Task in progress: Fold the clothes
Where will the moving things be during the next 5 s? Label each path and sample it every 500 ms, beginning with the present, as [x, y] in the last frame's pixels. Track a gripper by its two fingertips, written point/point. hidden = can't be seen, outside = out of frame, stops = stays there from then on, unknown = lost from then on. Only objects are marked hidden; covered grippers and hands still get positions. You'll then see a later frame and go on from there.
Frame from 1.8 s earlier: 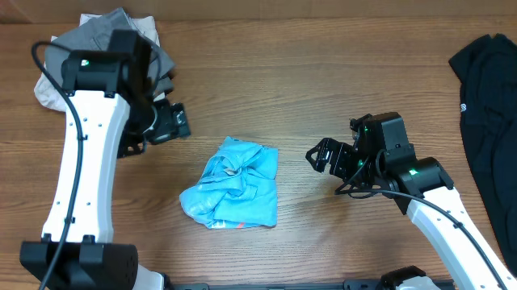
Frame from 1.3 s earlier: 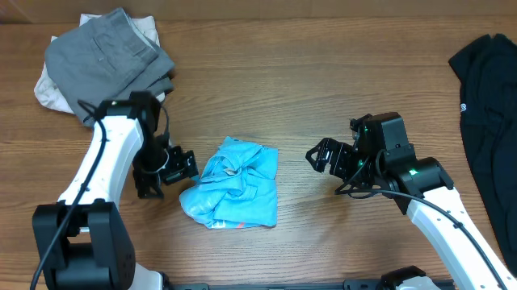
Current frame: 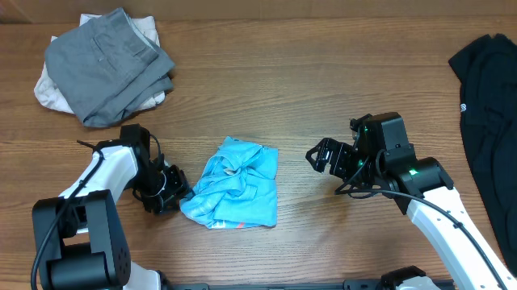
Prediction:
light blue shirt: [236, 186] [238, 186] [240, 185] [240, 186] [240, 187] [240, 187] [240, 187] [258, 186] [269, 186] stops
robot's left gripper: [179, 208]/[194, 197] [180, 189]/[180, 189] [206, 200]/[207, 200] [228, 216]/[238, 216] [219, 206]/[237, 206] [206, 178]/[228, 178] [218, 177]/[234, 178] [266, 178]/[267, 178] [275, 170]/[290, 167] [229, 151]/[251, 146] [222, 166]/[246, 166]

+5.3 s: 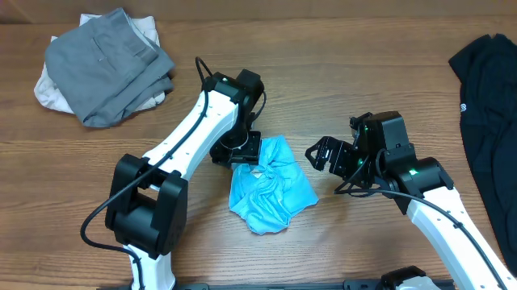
light blue shirt: [269, 186] [269, 186] [269, 186] [269, 186] [271, 183] [274, 179] [276, 174] [276, 171] stops
robot's left gripper: [230, 166]/[252, 167] [220, 159]/[238, 163] [228, 154]/[244, 158] [246, 154]/[246, 154] [256, 133]/[256, 133] [267, 111]/[267, 111] [301, 151]/[305, 150] [257, 150]/[275, 147] [260, 153]/[282, 156] [262, 162]/[285, 166] [274, 164]/[275, 164]
robot's right gripper: [307, 154]/[338, 167] [307, 154]/[338, 167] [307, 155]/[338, 167] [307, 155]/[338, 167] [308, 154]/[339, 167] [308, 154]/[339, 167] [313, 152]/[344, 168] [329, 154]/[359, 175] stops

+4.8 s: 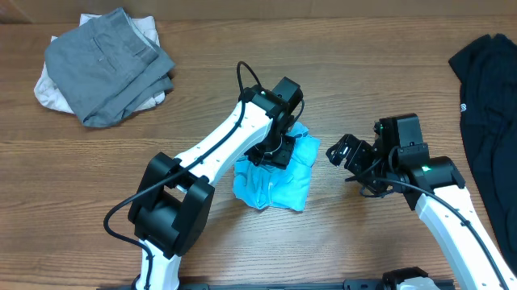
light blue shirt: [277, 169] [277, 169] [279, 171] [281, 172] [281, 172] [281, 172] [281, 172] [281, 172] [281, 172] [284, 173] [295, 177]
robot's left gripper: [267, 163]/[282, 166] [270, 168]/[270, 168] [288, 175]/[294, 177] [294, 189]/[297, 190] [236, 150]/[271, 151] [200, 152]/[241, 150] [194, 167]/[233, 164] stops
robot's right gripper: [328, 153]/[358, 175] [328, 153]/[358, 174] [328, 153]/[358, 174] [328, 153]/[358, 174] [308, 147]/[337, 160] [285, 156]/[302, 159] [283, 157]/[298, 158] [287, 159]/[292, 160] [290, 160]/[291, 160] [299, 157]/[299, 157] [325, 169]/[325, 169]

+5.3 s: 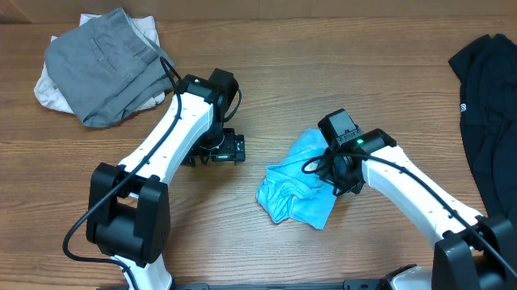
light blue shirt: [302, 180] [302, 180] [302, 180] [302, 180] [302, 181] [311, 188] [323, 197] stops
robot's right gripper: [328, 177]/[336, 181] [328, 185]/[344, 193] [289, 170]/[314, 181] [288, 180]/[306, 190] [300, 199]/[304, 201] [323, 215]/[323, 215] [350, 216]/[357, 219] [352, 195]/[384, 212] [314, 179]/[341, 184] [320, 176]/[344, 179] [335, 175]/[339, 176]

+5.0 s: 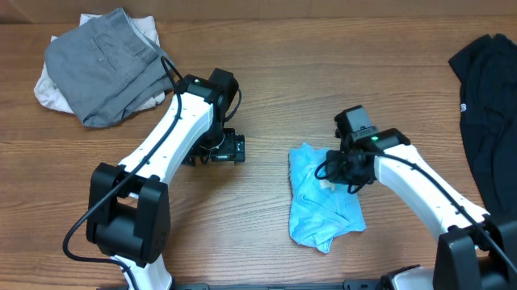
light blue shirt: [323, 197] [329, 196] [331, 196] [331, 196] [331, 196] [331, 196] [332, 196] [335, 196] [340, 196] stops
robot's right gripper: [335, 175]/[339, 176] [360, 176]/[363, 177] [363, 188]/[371, 191] [311, 179]/[340, 182] [303, 189]/[322, 192] [302, 194]/[315, 196] [317, 196]/[317, 196] [339, 195]/[339, 195] [347, 197]/[349, 198] [346, 184]/[347, 184] [321, 164]/[322, 164]

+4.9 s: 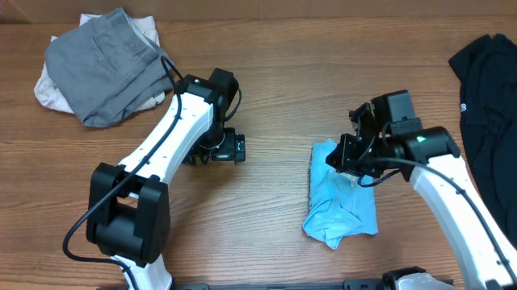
light blue shirt: [340, 196] [342, 195] [344, 194] [349, 192] stops
robot's right gripper: [326, 162]/[327, 162] [306, 170]/[307, 170] [326, 161]/[330, 164] [362, 143]/[363, 144] [354, 165]/[356, 167] [336, 191]/[338, 194] [347, 205]/[347, 205] [361, 187]/[364, 191] [322, 202]/[324, 203] [322, 211]/[326, 215] [332, 218]/[332, 219]

